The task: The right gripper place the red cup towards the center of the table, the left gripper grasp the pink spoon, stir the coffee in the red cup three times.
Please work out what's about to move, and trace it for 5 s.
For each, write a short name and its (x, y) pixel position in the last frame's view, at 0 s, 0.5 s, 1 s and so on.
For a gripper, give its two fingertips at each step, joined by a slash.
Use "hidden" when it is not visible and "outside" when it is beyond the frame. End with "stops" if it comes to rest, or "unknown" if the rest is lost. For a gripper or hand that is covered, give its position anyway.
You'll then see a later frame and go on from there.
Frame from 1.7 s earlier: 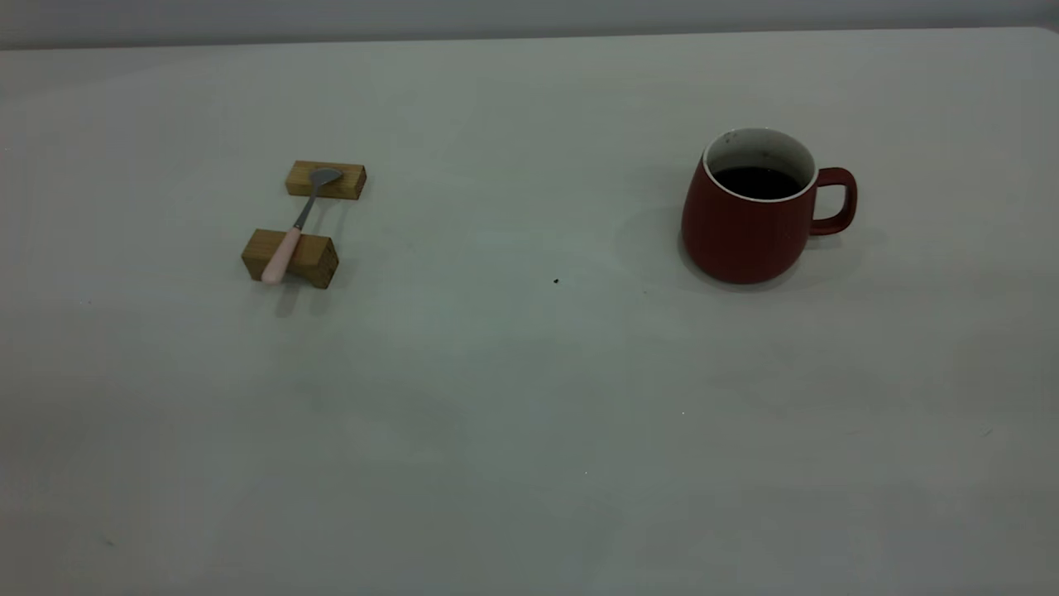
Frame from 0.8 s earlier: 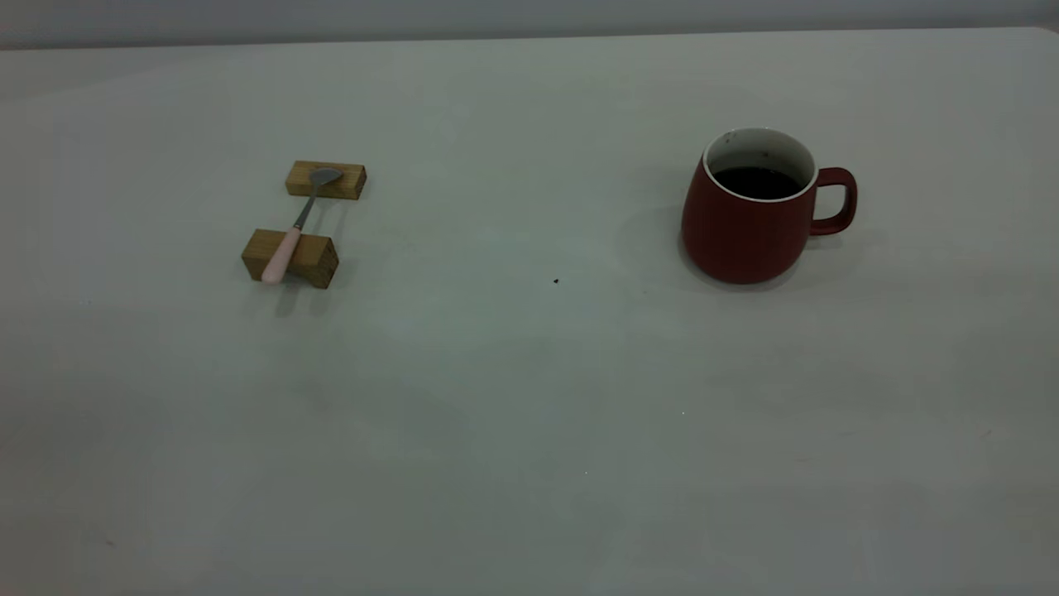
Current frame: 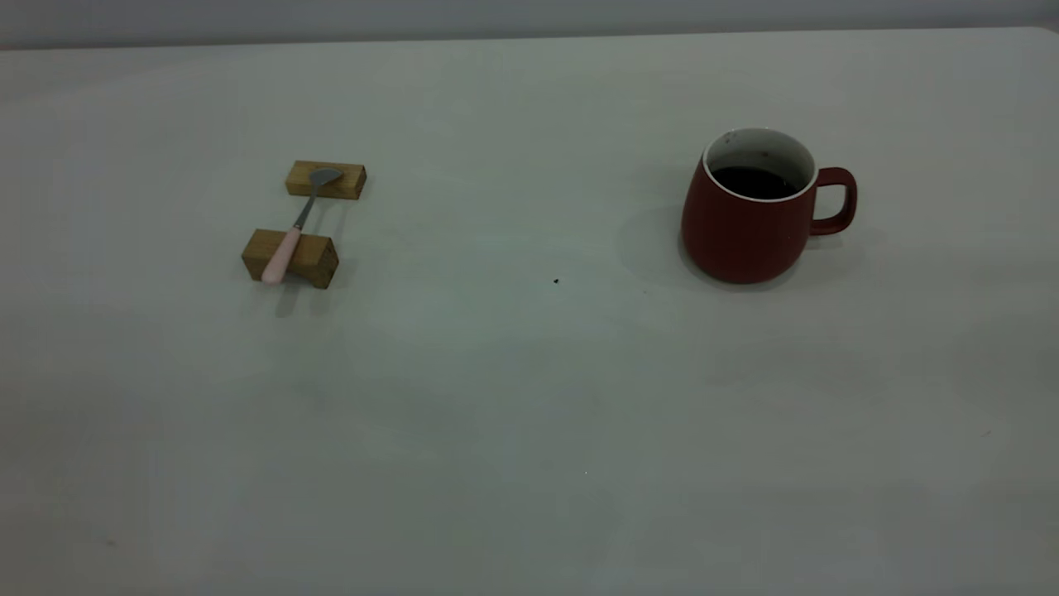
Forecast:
red cup: (756, 205) (756, 205) (756, 205) (756, 205) (756, 205) (751, 205) (707, 210) (617, 221) (563, 228) stops
robot's right gripper: outside outside outside (946, 156)/(972, 101) (902, 190)/(906, 135) (842, 215)/(837, 158) (768, 238)/(763, 181) (653, 249)/(658, 190) (613, 250)/(623, 193) (719, 10)/outside outside

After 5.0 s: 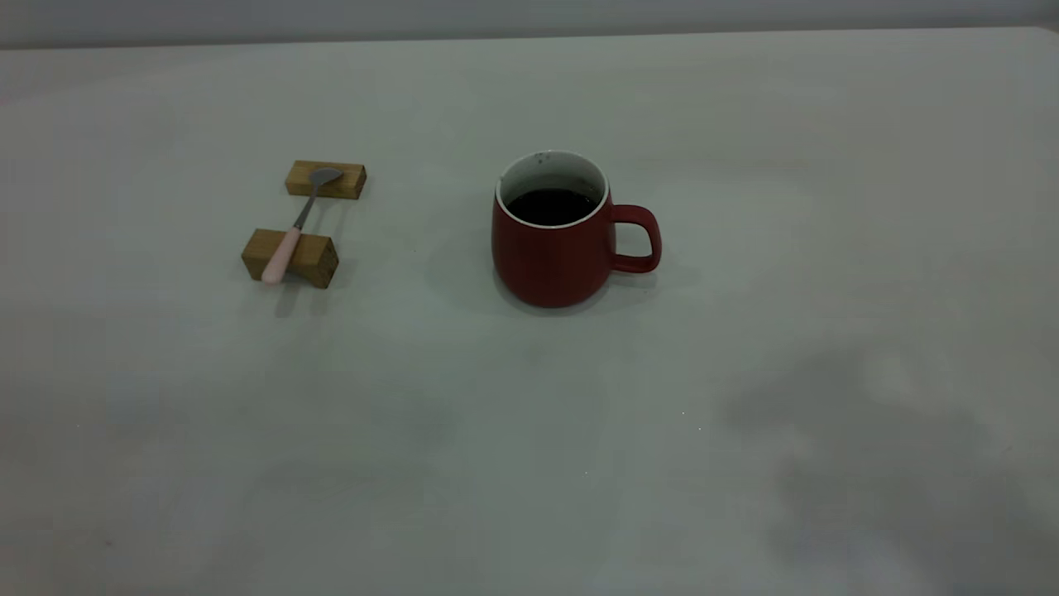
pink-handled spoon: (298, 227) (298, 227) (298, 227) (298, 227) (298, 227) (298, 227) (298, 227) (298, 227) (298, 219) (297, 196) (297, 172)
robot's left gripper: outside outside outside outside outside outside outside (145, 185)/(236, 185) (217, 249)/(296, 249) (237, 281)/(300, 282) (263, 282)/(284, 282)

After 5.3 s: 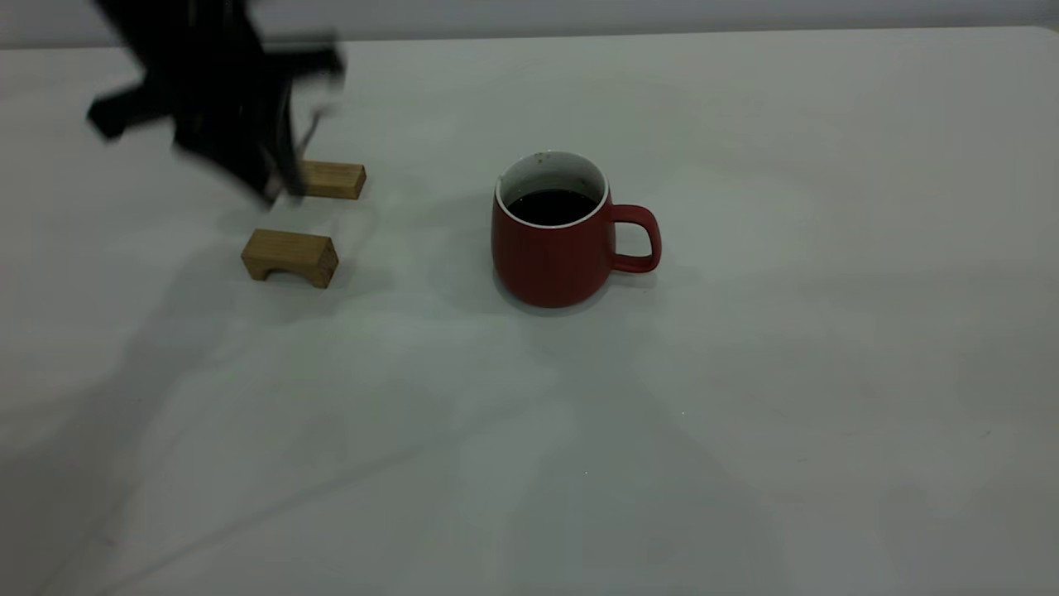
pink-handled spoon: (296, 157) (468, 31) (553, 109) (537, 184) (576, 199) (549, 175) (553, 178) (535, 190) (539, 200) (549, 202) (559, 206)
robot's left gripper: (273, 209)/(296, 204) outside (590, 8)/outside (579, 121)/(578, 105) (611, 123)/(609, 110) (586, 116)/(585, 99) (600, 127)/(599, 114) (600, 96)/(601, 79) (571, 137)/(573, 123) (603, 131)/(607, 113) (571, 166)/(586, 131)

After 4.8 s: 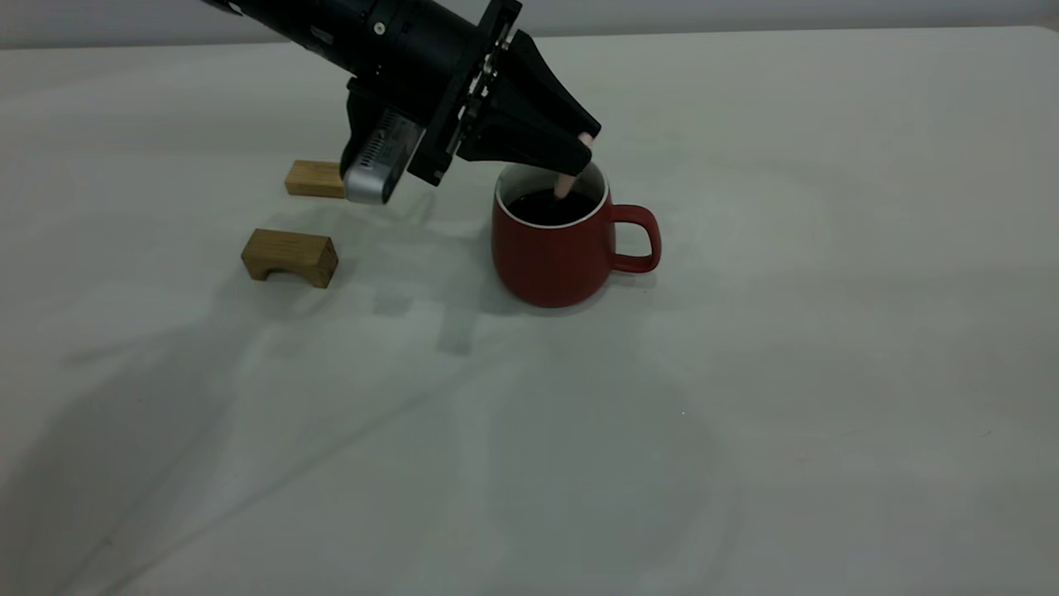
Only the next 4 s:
robot's left gripper: (587, 165)/(596, 138) (476, 131)/(512, 98) outside outside outside outside outside outside outside

